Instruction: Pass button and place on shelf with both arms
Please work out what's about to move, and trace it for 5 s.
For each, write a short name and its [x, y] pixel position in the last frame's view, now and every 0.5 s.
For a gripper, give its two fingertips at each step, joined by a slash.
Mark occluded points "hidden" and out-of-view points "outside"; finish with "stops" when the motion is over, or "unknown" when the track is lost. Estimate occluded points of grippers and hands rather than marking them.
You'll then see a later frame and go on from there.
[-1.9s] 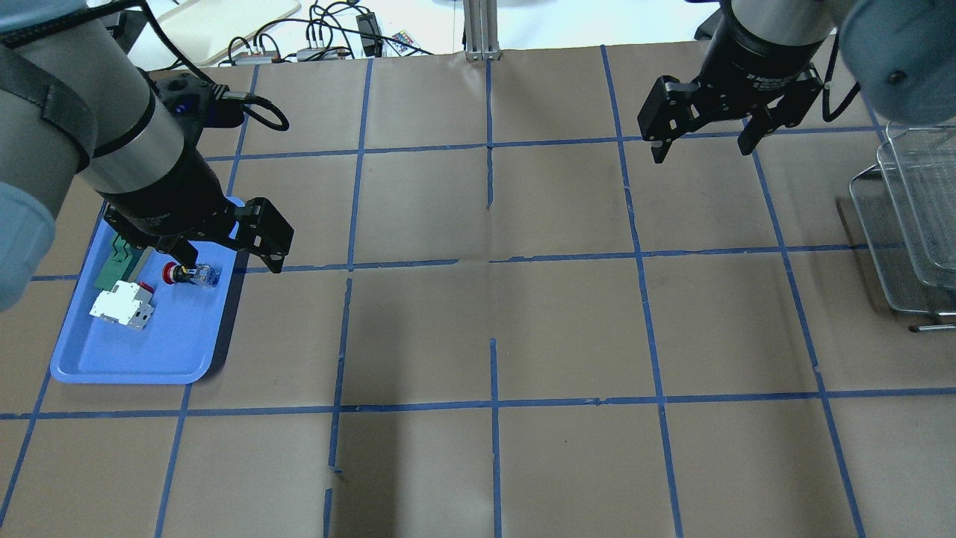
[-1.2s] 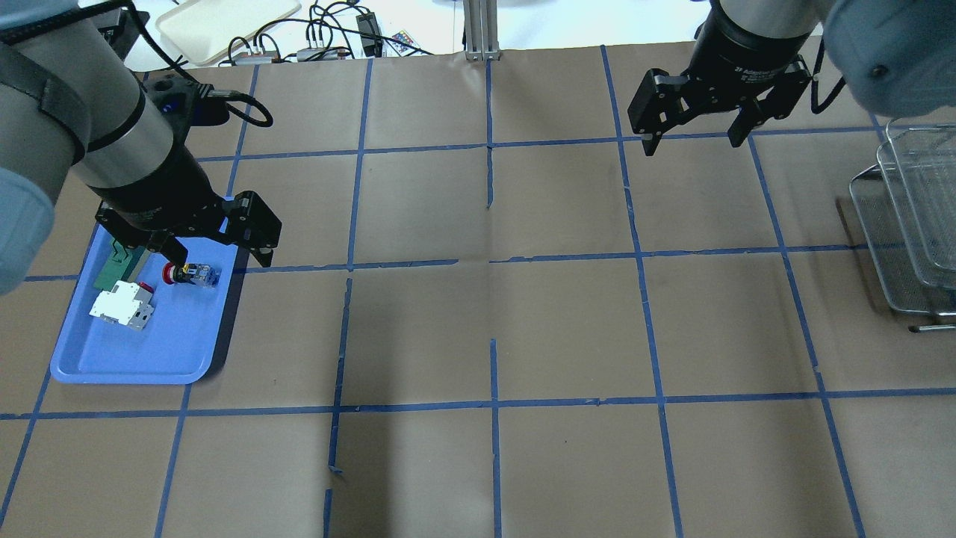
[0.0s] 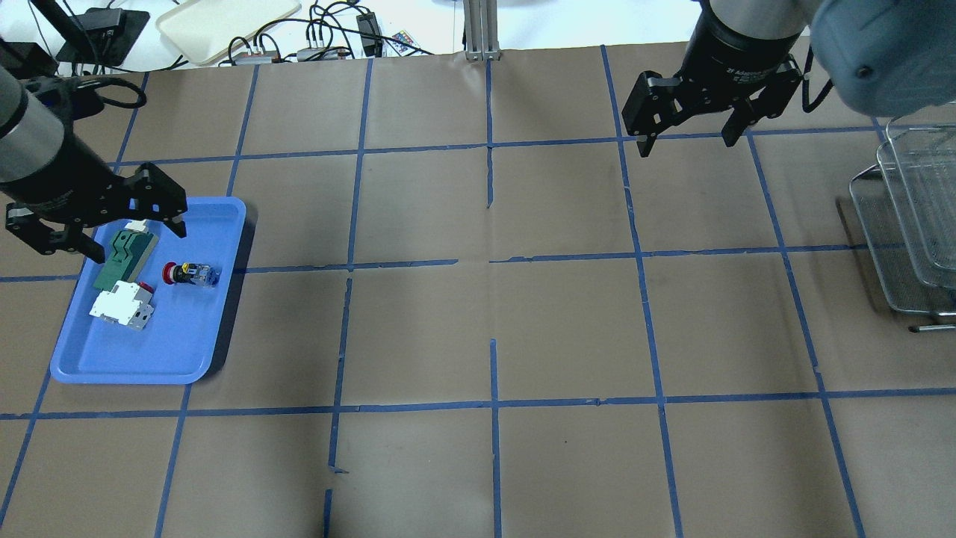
red push button: [190, 273] [190, 273] [190, 273] [190, 273] [190, 273] [190, 273] [190, 273] [190, 273] [190, 273] [186, 261] [239, 226]
robot's left gripper: [105, 256]/[180, 233] [73, 262]/[134, 224] [118, 264]/[158, 219] [140, 273]/[171, 227] [144, 287]/[171, 240] [146, 301]/[171, 255] [153, 306]/[175, 260] [158, 304]/[178, 260] [173, 291]/[184, 264] [179, 273]/[185, 256] [226, 236]/[232, 218]

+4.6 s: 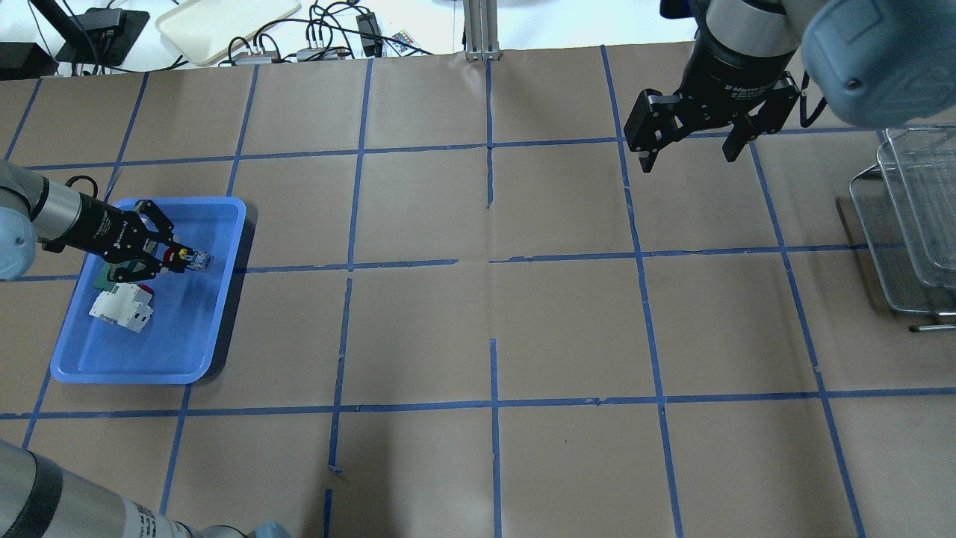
red push button: [185, 260] [245, 222] [336, 196] [388, 184] [429, 173] [466, 155] [486, 157] [489, 155] stops
robot's left gripper: [181, 269]/[188, 252] [235, 232]/[240, 214] [326, 209]/[330, 189] [399, 202]/[401, 181] [435, 188]/[435, 165] [467, 180]/[466, 156] [486, 183]/[485, 158] [487, 180]/[486, 155] [489, 176]/[488, 150] stops
robot's right gripper: [648, 166]/[725, 156] [646, 165]/[723, 155] [616, 160]/[690, 157] [561, 154]/[629, 159] [521, 155]/[576, 168] [507, 152]/[557, 181] [494, 156]/[554, 186] [472, 156]/[534, 183] [466, 158]/[519, 182] [467, 157]/[515, 180] [463, 154]/[507, 177]

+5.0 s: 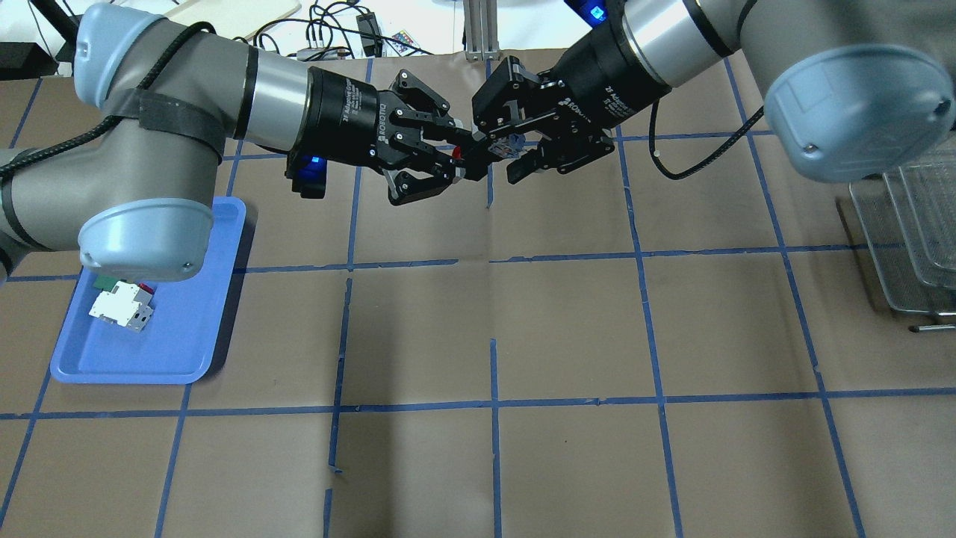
red push button: [488, 148] [487, 148] [487, 149] [487, 149] [486, 149] [504, 150] [600, 169] [744, 183] [904, 175] hidden hidden
robot's left gripper: [485, 173]/[483, 147] [483, 172]/[482, 147] [484, 172]/[482, 146] [484, 171]/[483, 145] [481, 178]/[475, 125] [431, 161]/[420, 94] [305, 182]/[318, 114] [191, 210]/[252, 169] [174, 207]/[246, 192] [173, 234]/[248, 232] [178, 240]/[253, 242]
robot's right gripper: [463, 155]/[508, 177] [461, 153]/[501, 174] [468, 158]/[494, 172] [468, 157]/[494, 171] [468, 157]/[494, 171] [486, 156]/[511, 170] [584, 179]/[609, 182] [746, 197]/[769, 191] [919, 180]/[939, 168] outside outside

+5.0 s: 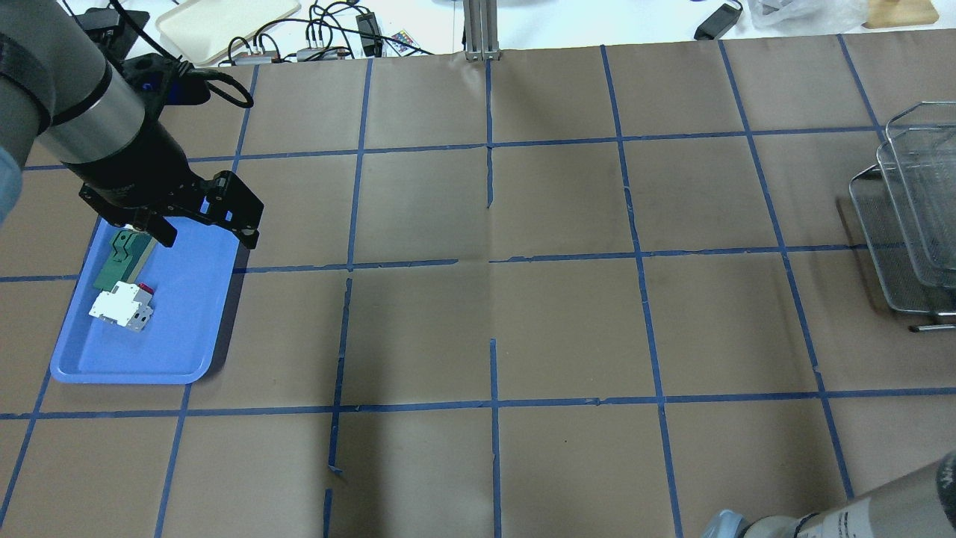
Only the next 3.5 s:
robot's right gripper: outside outside outside [793, 127]/[854, 90] [631, 138]/[707, 117] [624, 153]/[704, 140] [638, 159]/[713, 146] [632, 159]/[713, 146]

